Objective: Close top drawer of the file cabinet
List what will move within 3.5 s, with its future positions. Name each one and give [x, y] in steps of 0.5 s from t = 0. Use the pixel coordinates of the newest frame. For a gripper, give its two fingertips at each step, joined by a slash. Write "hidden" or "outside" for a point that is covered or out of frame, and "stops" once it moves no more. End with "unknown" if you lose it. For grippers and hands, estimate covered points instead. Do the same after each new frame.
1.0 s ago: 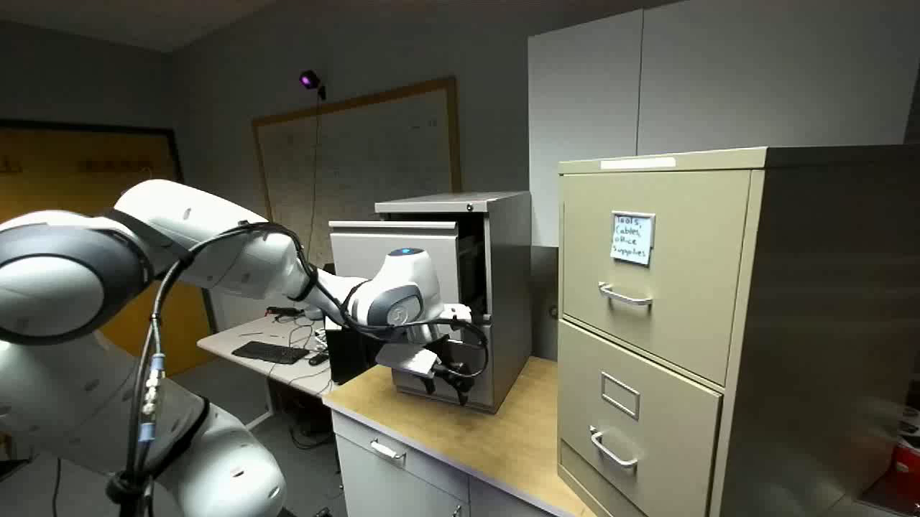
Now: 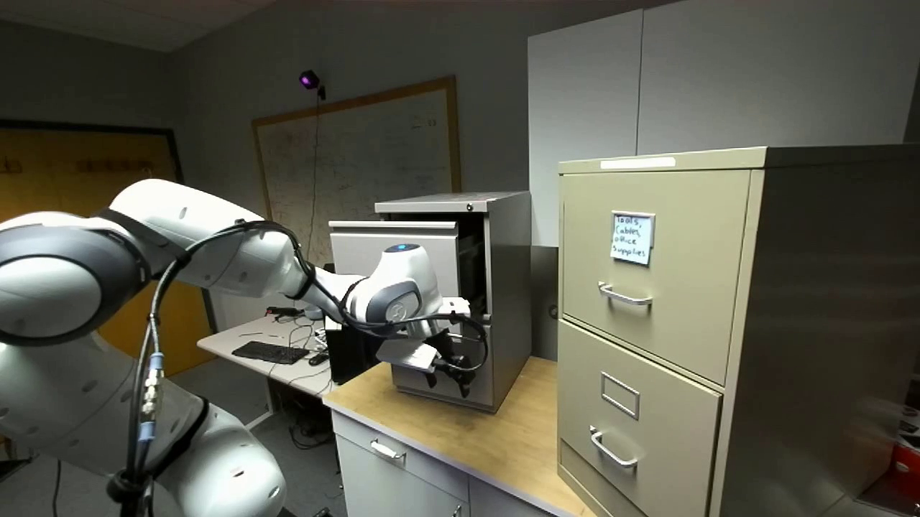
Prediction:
gray metal file cabinet drawer: [404, 279] [404, 279] [404, 279] [404, 279] [406, 277] [413, 274] [421, 270] [429, 267]
gripper: [467, 394]/[436, 386] [456, 338]/[428, 334] [431, 270]/[418, 270] [409, 231]/[408, 231] [397, 234]/[397, 234] [397, 228]/[396, 228] [405, 226]/[404, 226] [415, 223]/[414, 223]

